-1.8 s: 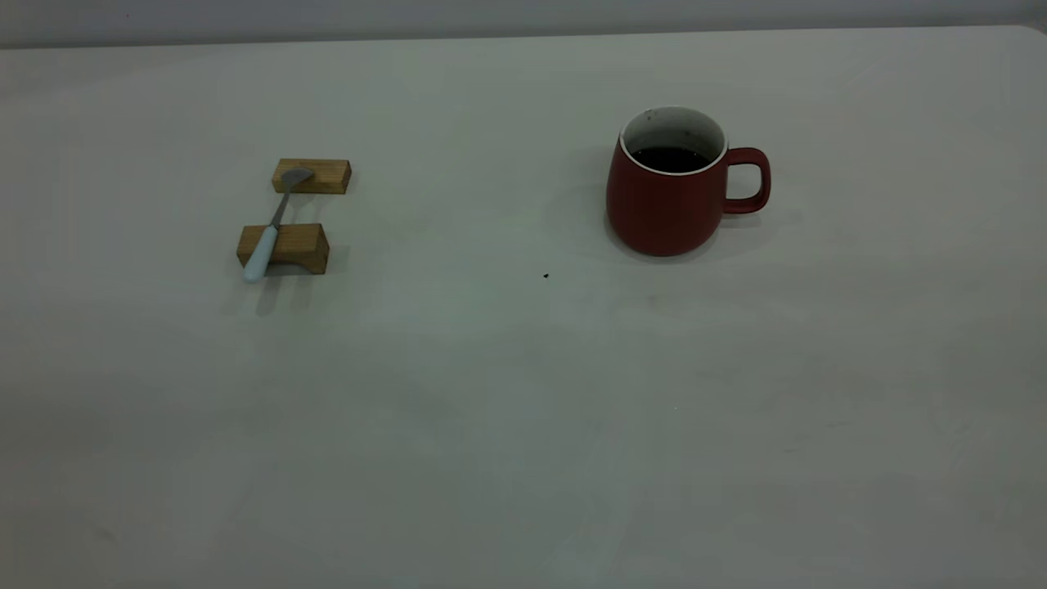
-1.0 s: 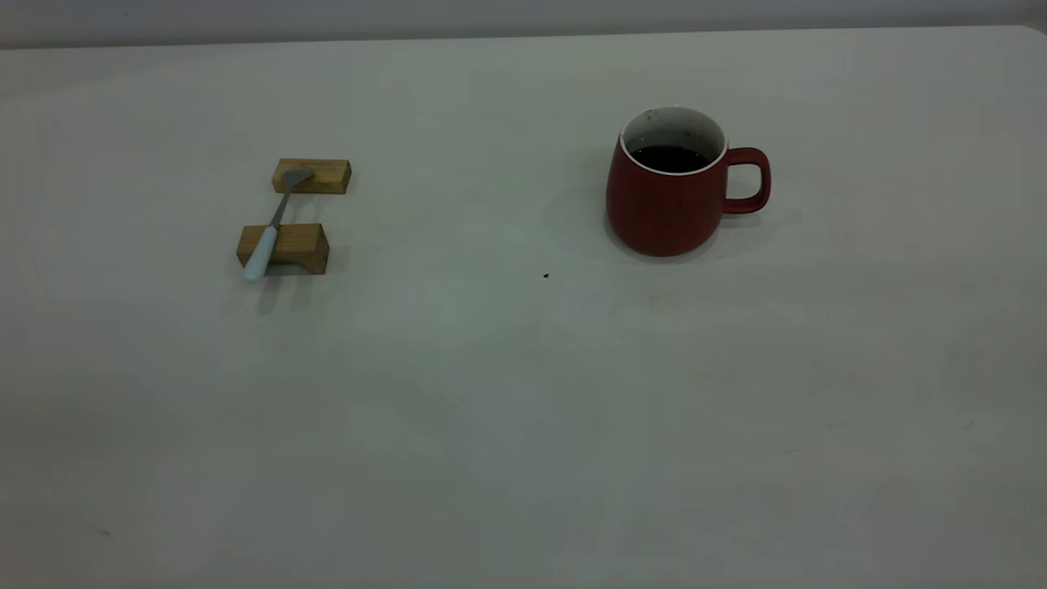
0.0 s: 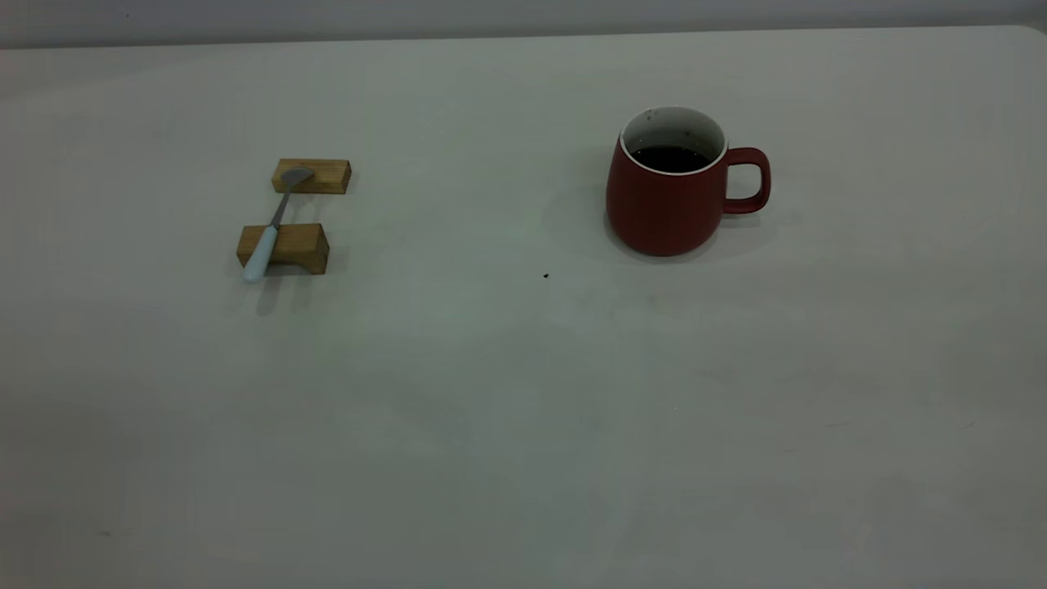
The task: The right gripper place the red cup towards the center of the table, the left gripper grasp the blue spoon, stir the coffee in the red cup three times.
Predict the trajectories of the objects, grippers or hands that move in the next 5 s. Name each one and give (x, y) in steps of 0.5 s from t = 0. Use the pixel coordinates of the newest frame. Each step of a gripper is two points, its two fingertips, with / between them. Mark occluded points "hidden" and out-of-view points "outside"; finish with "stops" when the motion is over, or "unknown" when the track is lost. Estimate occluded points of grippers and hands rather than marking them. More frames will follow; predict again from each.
red cup with coffee: (677, 182) (677, 182) (677, 182) (677, 182) (677, 182) (677, 182) (630, 185) (557, 190) (540, 185) stops
robot's right gripper: outside outside (1037, 57)/outside (836, 206)/(849, 151) (793, 179)/(797, 124) (763, 191)/(765, 138) (702, 209)/(702, 156) (604, 207)/(608, 154) (655, 156)/(675, 118) outside outside

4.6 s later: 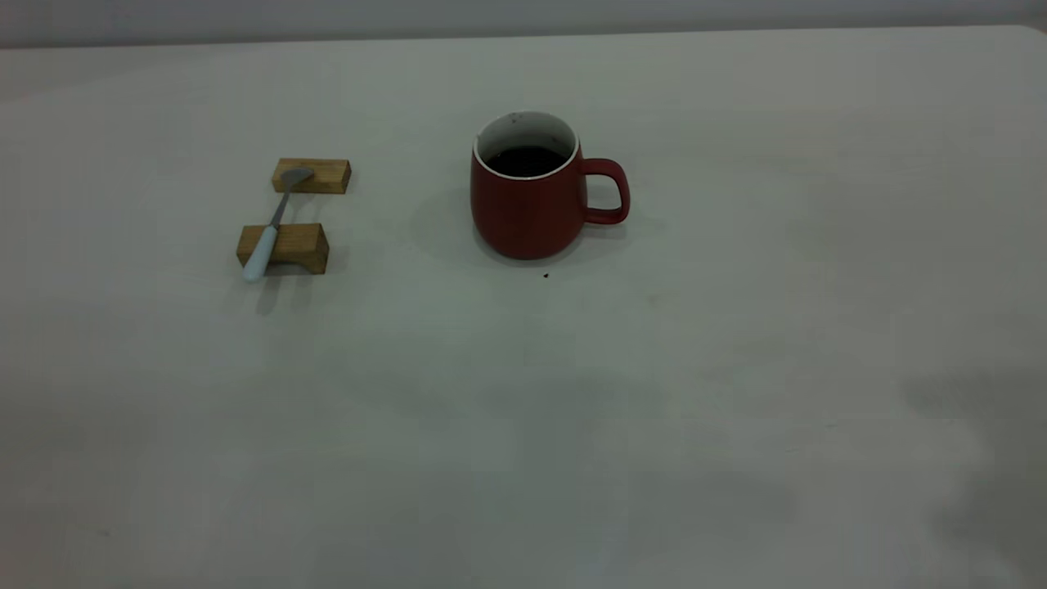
robot's left gripper: outside outside outside outside outside outside outside outside (158, 197)/(237, 185) (173, 261)/(248, 256) (210, 272)/(280, 269)

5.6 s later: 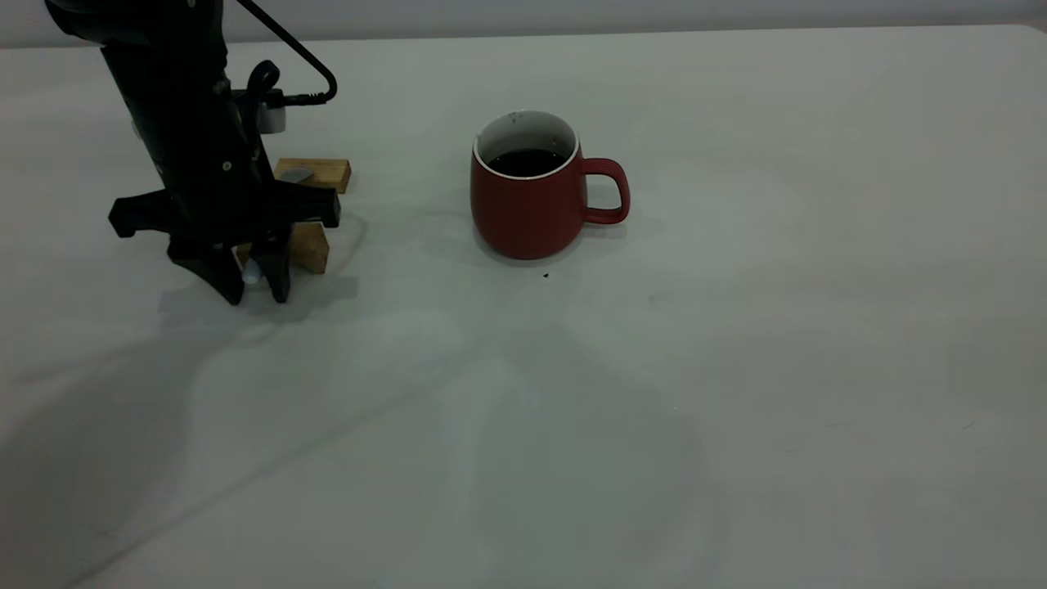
blue-handled spoon: (275, 226) (265, 216) (356, 128) (467, 8) (512, 37) (537, 99) (545, 125) (525, 131) (531, 150) (545, 142) (517, 147)
robot's left gripper: (238, 294)/(286, 292) (251, 285)/(268, 283) (397, 164)/(410, 150) outside outside (614, 27)/(607, 19) (613, 77)/(606, 69) (640, 75)/(633, 67) (571, 91)/(565, 84) (626, 79)/(619, 71) (570, 92)/(565, 85)

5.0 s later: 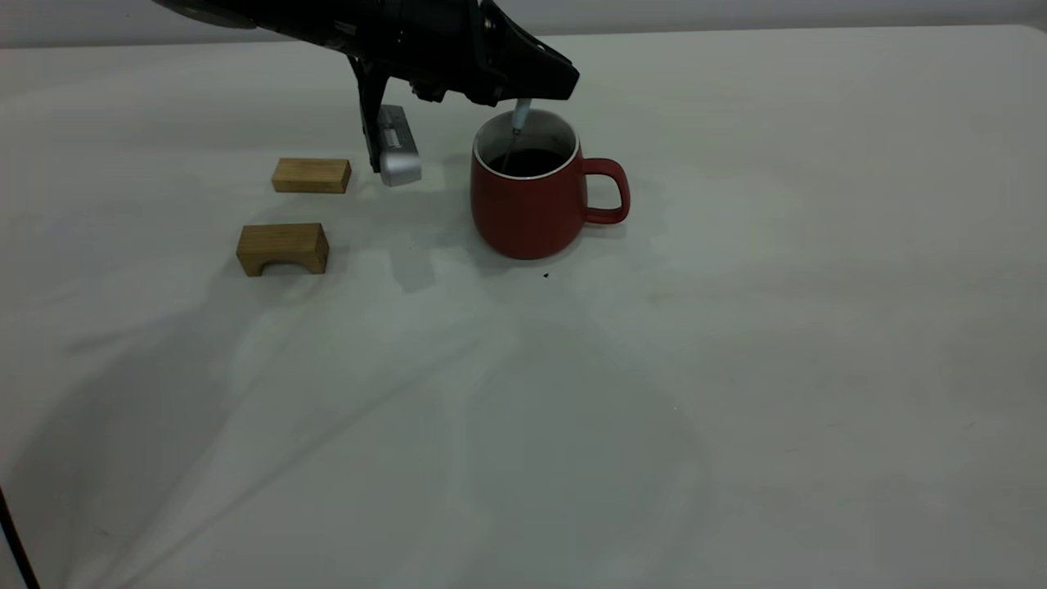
blue-handled spoon: (514, 147) (558, 149) (515, 159) (511, 156) (557, 151) stops
robot's left gripper: (573, 95)/(568, 88) (625, 88)/(619, 79) (579, 118)/(576, 107) (571, 112)/(568, 102) (567, 141)/(563, 110) (526, 104)/(556, 33) outside outside outside outside outside

